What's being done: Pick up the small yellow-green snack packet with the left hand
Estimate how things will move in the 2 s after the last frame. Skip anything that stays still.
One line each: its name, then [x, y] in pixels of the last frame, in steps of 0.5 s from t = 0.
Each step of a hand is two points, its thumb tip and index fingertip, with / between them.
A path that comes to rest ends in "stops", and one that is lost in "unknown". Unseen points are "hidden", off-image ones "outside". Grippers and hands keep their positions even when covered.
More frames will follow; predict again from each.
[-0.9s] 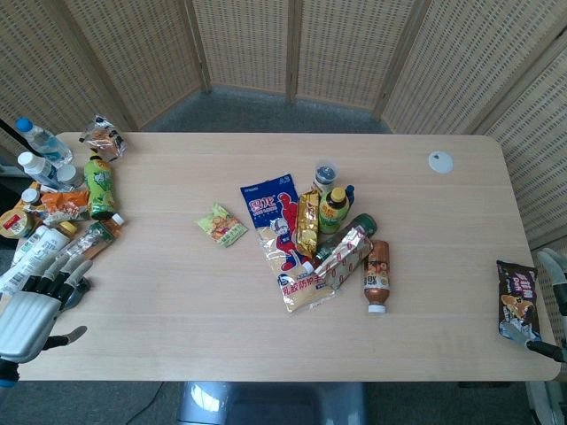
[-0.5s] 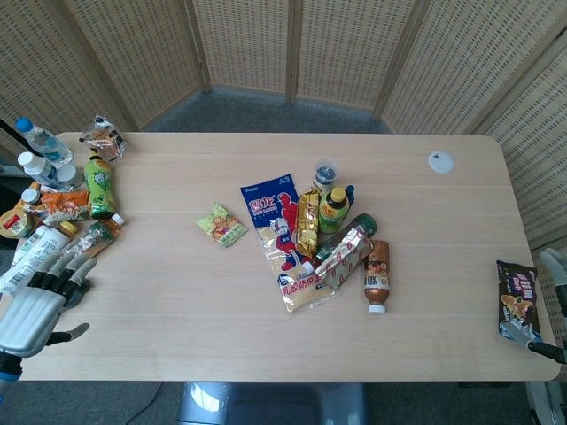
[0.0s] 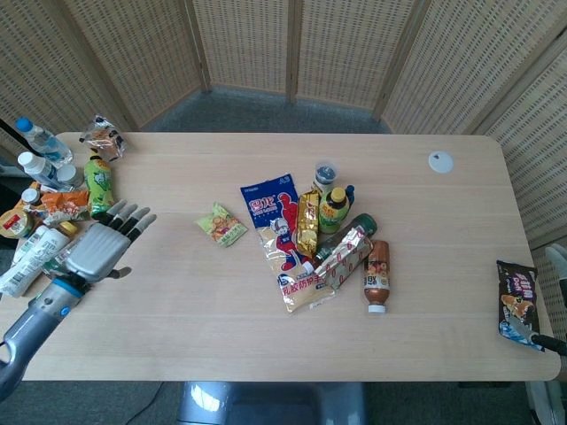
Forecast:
left robot hand: [130, 269]/[155, 216] [181, 242]/[201, 202] [217, 238]/[237, 203] [226, 238]/[240, 219] [227, 234]/[236, 222]
right robot hand: [510, 318]/[547, 249] [520, 312]/[561, 244] [529, 307]/[565, 240] stops

